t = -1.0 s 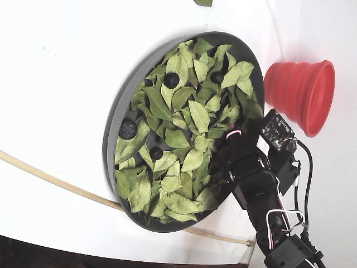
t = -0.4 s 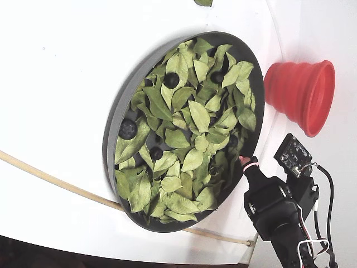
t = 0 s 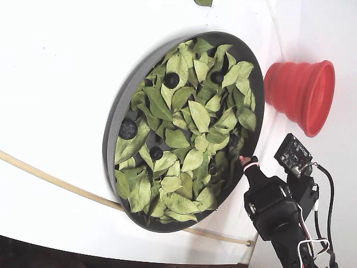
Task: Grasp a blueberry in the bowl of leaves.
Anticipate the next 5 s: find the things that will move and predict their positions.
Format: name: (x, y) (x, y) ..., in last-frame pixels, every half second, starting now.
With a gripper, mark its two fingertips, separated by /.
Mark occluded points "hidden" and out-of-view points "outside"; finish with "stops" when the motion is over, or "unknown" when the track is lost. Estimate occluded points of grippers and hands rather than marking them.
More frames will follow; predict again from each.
gripper: (250, 169)/(250, 167) (253, 166)/(252, 162) (245, 165)/(243, 160) (245, 157)/(243, 151) (243, 152)/(242, 145) (242, 146)/(240, 139) (236, 144)/(235, 136) (235, 143)/(234, 134) (227, 146)/(225, 137) (224, 145)/(223, 141) (225, 145)/(224, 143)

